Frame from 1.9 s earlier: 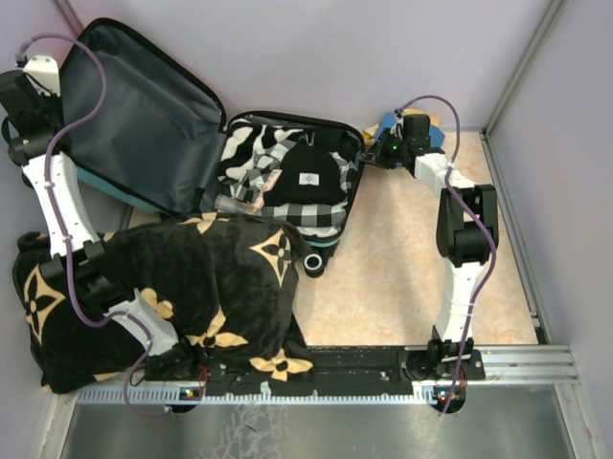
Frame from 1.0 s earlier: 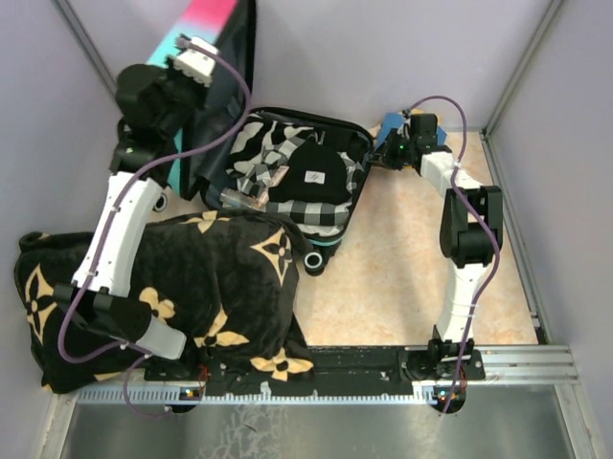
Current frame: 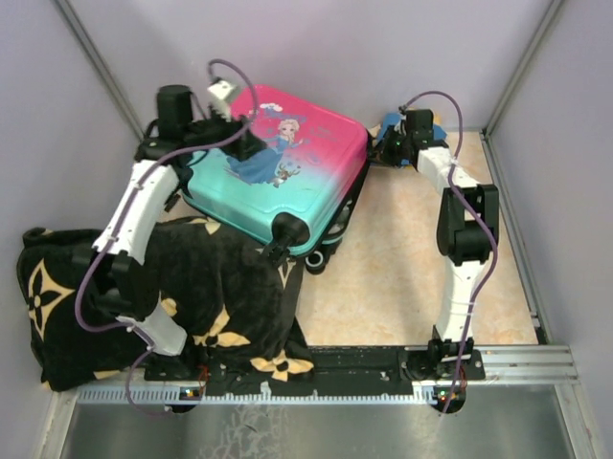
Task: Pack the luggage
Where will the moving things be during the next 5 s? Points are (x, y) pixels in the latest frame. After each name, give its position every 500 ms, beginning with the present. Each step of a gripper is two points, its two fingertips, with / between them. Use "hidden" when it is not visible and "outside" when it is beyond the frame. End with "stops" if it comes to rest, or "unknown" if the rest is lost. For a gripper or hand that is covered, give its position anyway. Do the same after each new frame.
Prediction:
pink and teal suitcase: (277, 173) (277, 173) (296, 179) (315, 171) (349, 162) (365, 160) (365, 160) (360, 160) (360, 160) (367, 160) (381, 156)
blue and yellow cloth: (409, 137) (409, 137) (418, 137) (423, 135) (451, 134) (459, 134) stops
robot's left gripper: (253, 131)/(270, 145) (190, 156)/(213, 165) (165, 171)/(187, 170) (221, 198)/(233, 200) (263, 190)/(275, 193) (270, 180)/(285, 192) (266, 221)/(275, 234) (221, 159)/(236, 172) (221, 114)/(239, 123) (260, 146)/(270, 156) (293, 171)/(299, 184)
robot's right gripper: (367, 158)/(368, 158) (371, 158)/(372, 159) (393, 185)/(394, 185) (408, 176)/(409, 177) (435, 179)/(436, 180) (441, 191)/(442, 192) (441, 188)/(442, 188) (437, 177)/(453, 183) (438, 186)/(449, 190) (420, 211)/(427, 214) (443, 178)/(452, 180)

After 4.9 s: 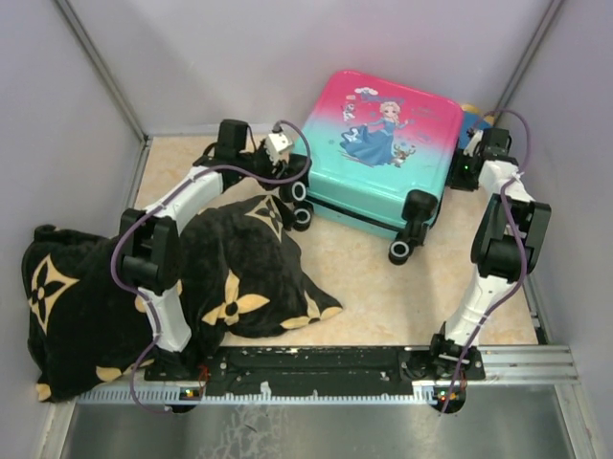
pink and teal suitcase: (379, 156) (388, 153) (390, 153) (406, 155) stops
black flower-patterned blanket: (161, 289) (161, 289) (161, 289) (161, 289) (161, 289) (161, 289) (161, 289) (161, 289) (161, 289) (164, 294) (171, 296)
robot's left gripper: (286, 168)/(292, 181) (310, 180)/(317, 199) (302, 190)/(308, 206) (331, 201)/(335, 216) (322, 205)/(327, 226) (314, 190)/(322, 209) (321, 178)/(328, 196) (329, 183)/(332, 195) (330, 191)/(330, 191) (332, 211)/(332, 211) (348, 223)/(348, 223)
robot's right gripper: (440, 184)/(448, 186) (458, 161)/(487, 163) (469, 177)/(506, 178) (466, 204)/(502, 206) (475, 210)/(511, 201) (471, 215)/(502, 208) (473, 212)/(496, 206) (476, 200)/(498, 193) (476, 200)/(497, 195) (473, 199)/(494, 195) (476, 196)/(488, 196)

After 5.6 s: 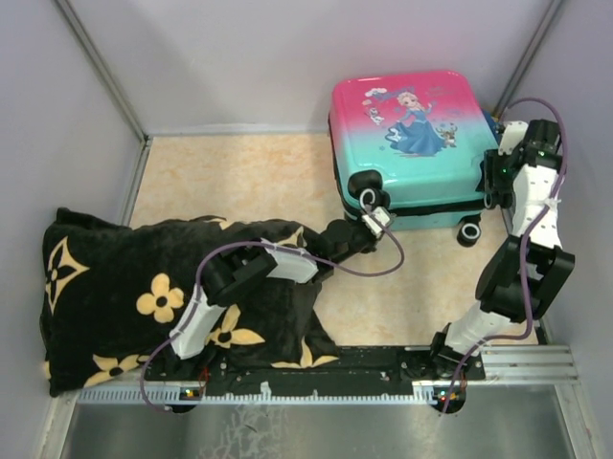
pink and teal suitcase: (412, 152) (411, 156) (409, 157) (400, 158) stops
robot's left gripper: (394, 223)/(394, 223) (411, 231)/(411, 231) (435, 229)/(435, 229) (451, 233)/(451, 233) (434, 235)/(434, 235) (425, 244)/(430, 264) (370, 184)/(380, 210) (339, 162)/(354, 185) (325, 157)/(342, 180) (303, 142)/(324, 163) (256, 141)/(276, 157)
robot's right gripper: (482, 190)/(499, 189) (478, 197)/(495, 197) (471, 201)/(488, 202) (458, 207)/(474, 208) (451, 211)/(466, 213) (449, 209)/(464, 211) (453, 206)/(468, 207) (455, 209)/(469, 210) (456, 212)/(471, 213) (484, 208)/(510, 217) (480, 199)/(497, 208)

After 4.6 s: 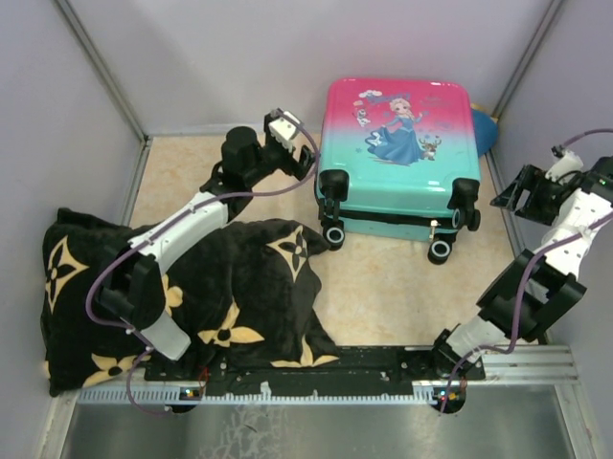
pink and teal suitcase: (397, 160) (397, 160) (397, 160) (397, 160) (397, 160) (397, 160) (379, 157) (359, 153) stops
black flower-patterned blanket: (180, 297) (180, 297) (176, 291) (164, 261) (157, 224) stops
robot's left gripper: (295, 133)/(317, 152) (258, 154)/(273, 176) (294, 271)/(279, 296) (214, 136)/(227, 157) (230, 114)/(251, 135) (283, 160)/(297, 177) (307, 197)/(312, 219) (296, 204)/(302, 227) (294, 207)/(303, 231) (289, 197)/(302, 219) (285, 191)/(297, 216)
robot's right gripper: (492, 203)/(515, 213) (477, 197)/(495, 206) (478, 204)/(495, 212) (475, 209)/(493, 218) (478, 204)/(496, 211) (459, 193)/(474, 194) (441, 178)/(454, 177) (430, 157)/(451, 154) (447, 206)/(477, 207) (407, 227)/(433, 224) (411, 215)/(420, 213)

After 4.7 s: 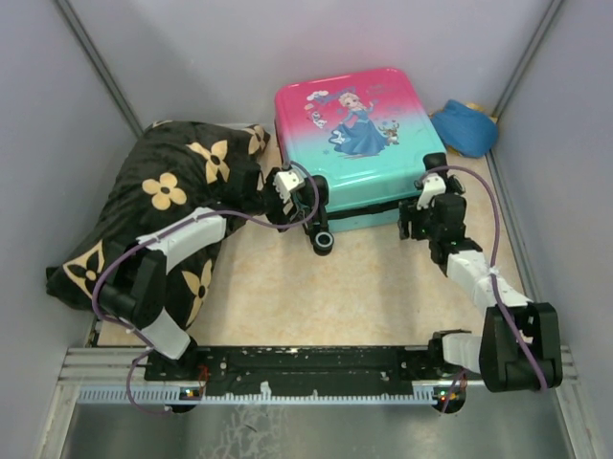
pink and teal suitcase: (359, 153) (359, 153) (359, 153) (359, 153) (357, 150) (356, 147) (356, 149) (352, 149) (329, 156) (310, 158) (306, 159)
robot's left gripper: (289, 195)/(302, 217) (288, 188)/(296, 216) (339, 189)/(337, 214) (339, 212)/(338, 221) (333, 212)/(332, 219) (333, 211)/(332, 216) (323, 212)/(323, 215) (312, 207)/(311, 215) (279, 184)/(287, 207) (316, 215)/(327, 235) (316, 225)/(332, 240)
robot's right gripper: (400, 221)/(423, 217) (418, 214)/(419, 214) (415, 215)/(416, 215) (426, 216)/(427, 216) (437, 206)/(438, 206) (437, 201)/(437, 200) (444, 173)/(445, 173) (425, 164)/(425, 164) (392, 194)/(393, 194) (363, 206)/(364, 206) (361, 207)/(362, 207)

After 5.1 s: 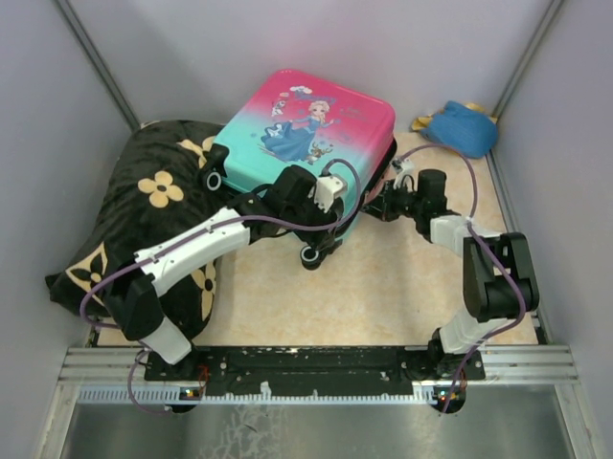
pink and teal suitcase: (306, 159) (308, 161) (311, 165) (311, 166) (311, 166) (316, 167) (323, 170) (336, 182) stops
robot's left gripper: (317, 225)/(333, 241) (313, 225)/(320, 249) (297, 229)/(296, 256) (297, 230)/(297, 256) (297, 230)/(297, 256) (297, 230)/(296, 256) (289, 226)/(288, 252) (249, 224)/(248, 246) (248, 227)/(247, 242) (250, 203)/(254, 233) (248, 160)/(264, 169)
robot's right gripper: (362, 207)/(363, 207) (393, 203)/(394, 203) (423, 214)/(429, 213) (370, 220)/(380, 209) (361, 213)/(365, 209) (389, 199)/(390, 199) (422, 195)/(422, 195) (425, 237)/(426, 236) (439, 211)/(440, 211) (421, 197)/(421, 197) (411, 207)/(411, 207)

